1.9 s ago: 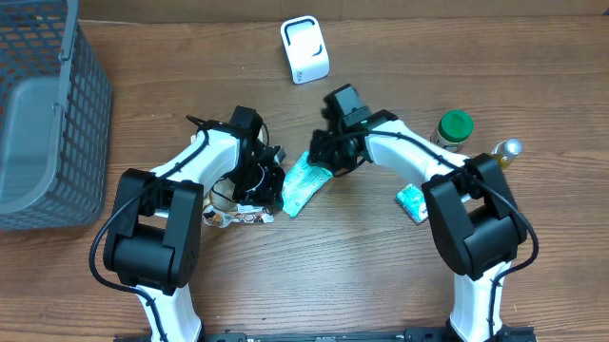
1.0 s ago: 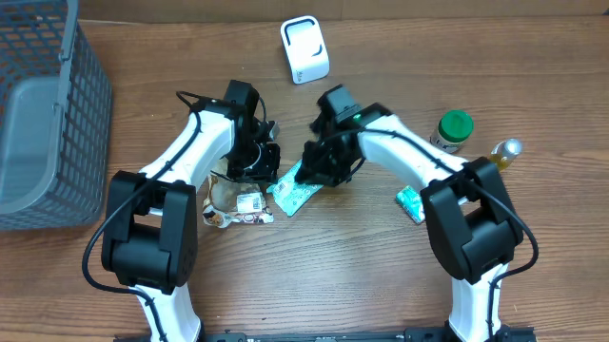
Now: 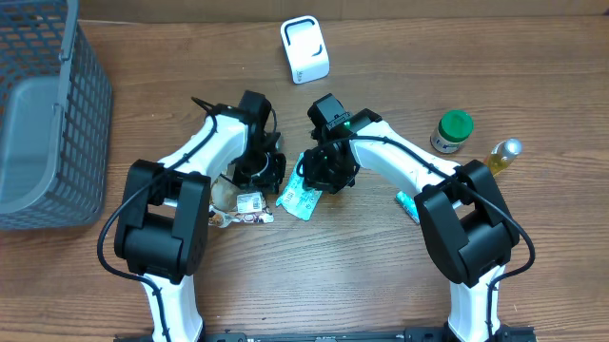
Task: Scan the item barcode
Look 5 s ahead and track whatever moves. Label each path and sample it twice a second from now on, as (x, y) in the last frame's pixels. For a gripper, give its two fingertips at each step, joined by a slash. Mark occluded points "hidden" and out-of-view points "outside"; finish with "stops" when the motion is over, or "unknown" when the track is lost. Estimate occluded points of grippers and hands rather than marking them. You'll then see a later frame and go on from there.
robot's left gripper: (275, 190)/(275, 190) (276, 178)/(276, 178) (280, 176)/(280, 176) (279, 174)/(279, 174) (272, 170)/(273, 170) (278, 174)/(278, 174) (291, 180)/(291, 180) stops
robot's right gripper: (307, 186)/(314, 187) (325, 157)/(346, 164) (323, 168)/(347, 177) (322, 168)/(347, 176) (321, 169)/(349, 178) (322, 180)/(354, 190) (317, 173)/(346, 183) (318, 174)/(333, 181) (313, 175)/(323, 181) (313, 177)/(321, 182) (307, 179)/(314, 183)

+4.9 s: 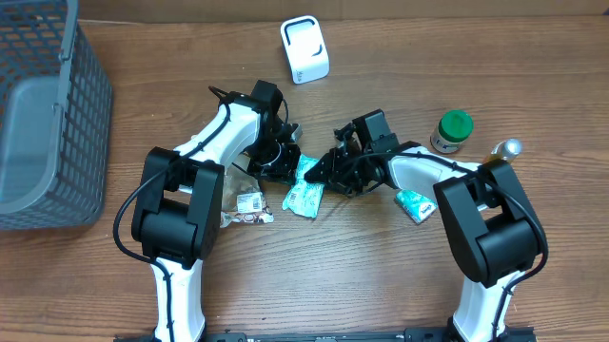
teal wipes packet: (306, 186) (306, 186) (306, 186) (306, 186) (306, 186) (293, 105) (279, 26) hidden (272, 11) hidden (364, 154)
robot's left gripper: (294, 182)/(294, 182) (294, 182)/(295, 182) (291, 179)/(292, 179) (244, 104)/(244, 104) (171, 104)/(175, 103) (150, 111)/(196, 100) stops
robot's right gripper: (307, 179)/(314, 183) (309, 181)/(312, 183) (309, 182)/(310, 182) (309, 182)/(310, 182) (309, 182)/(310, 182) (295, 109)/(296, 110) (287, 13)/(289, 12) (294, 2)/(295, 1) (298, 22)/(298, 21) (302, 22)/(303, 21) (359, 91)/(360, 90)

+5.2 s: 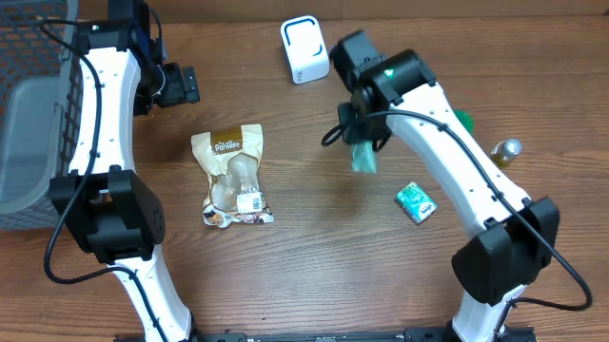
teal wipes packet: (364, 154) (375, 181) (384, 202) (387, 199) (388, 198) (391, 194) stops
beige snack pouch with clear window: (232, 176) (232, 176) (232, 176) (232, 176) (232, 176) (232, 176) (232, 176) (232, 176) (234, 176) (245, 178) (262, 181)
small teal tissue pack: (416, 202) (416, 202) (418, 203) (424, 205) (425, 205) (428, 204) hidden hidden hidden hidden hidden
robot's left gripper: (150, 111)/(196, 100) (150, 111)/(196, 100) (150, 111)/(196, 100) (150, 111)/(196, 100) (150, 111)/(196, 100) (150, 111)/(196, 100) (153, 103)/(197, 91) (192, 123)/(193, 122) (213, 149)/(218, 148) (258, 160)/(260, 160) (284, 173)/(285, 173)
robot's right gripper: (365, 137)/(366, 137) (376, 191)/(379, 190) (367, 185)/(402, 183) (342, 174)/(380, 175) (336, 203)/(371, 203) (316, 196)/(357, 200) (286, 193)/(326, 194) stops

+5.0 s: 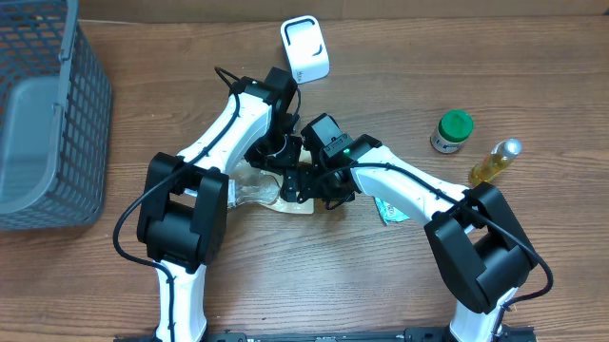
beige snack pouch with clear window: (262, 181) (262, 181) (262, 181) (262, 181) (262, 181) (263, 182) (269, 184) (275, 186) stops
robot's left gripper: (283, 172)/(285, 173) (277, 167)/(280, 167) (263, 121)/(266, 121) (256, 131)/(260, 131) (218, 156)/(221, 155) (219, 174)/(224, 172) (223, 176)/(229, 174) (235, 177)/(240, 176) (242, 177)/(246, 177) stops
robot's right gripper: (284, 195)/(324, 194) (284, 195)/(323, 194) (283, 194)/(322, 193) (289, 181)/(326, 182) (283, 168)/(318, 166) (278, 170)/(315, 164) (283, 166)/(321, 164) (291, 168)/(327, 173) (284, 168)/(318, 175) (270, 169)/(303, 180) (269, 167)/(300, 178)

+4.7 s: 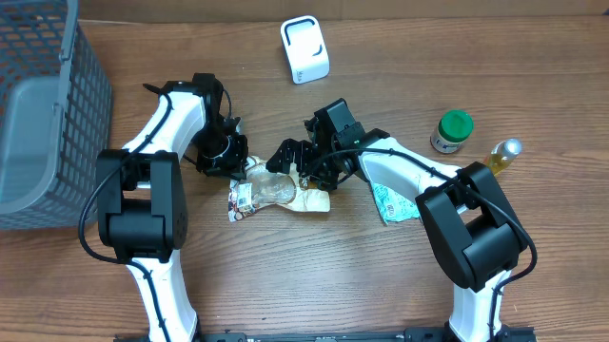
beige snack pouch with clear window: (279, 186) (276, 185) (274, 185) (279, 184) (282, 183) (283, 182) (283, 182) (283, 182) (282, 183) (281, 176) (287, 147)
robot's left gripper: (242, 177)/(245, 177) (242, 176)/(245, 175) (241, 176)/(245, 175) (242, 175)/(246, 174) (242, 172)/(242, 172) (191, 132)/(205, 129) (165, 131)/(210, 121) stops
robot's right gripper: (270, 168)/(302, 179) (269, 167)/(300, 177) (281, 176)/(291, 180) (292, 174)/(297, 176) (294, 176)/(294, 176) (295, 175)/(295, 175) (295, 175)/(295, 175) (295, 175)/(295, 175) (294, 176)/(294, 176) (292, 174)/(292, 174) (294, 145)/(294, 145)

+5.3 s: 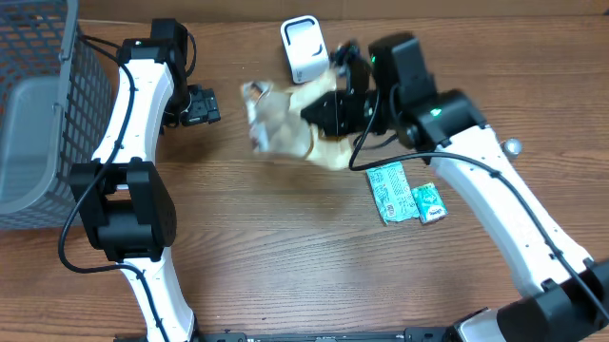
beige snack pouch with clear window: (297, 123) (322, 38) (319, 17) hidden (285, 10) (287, 16) (283, 23) (297, 93) (333, 163) (353, 182) (354, 182)
robot's right gripper: (308, 109)/(308, 109) (331, 32)/(331, 32) (321, 10)/(321, 10) (303, 19)/(303, 19) (302, 32)/(302, 32) (294, 49)/(294, 49) (292, 44)/(292, 44) (299, 96)/(299, 96) (327, 150)/(329, 150) (327, 148)/(371, 146) (327, 148)/(372, 146)

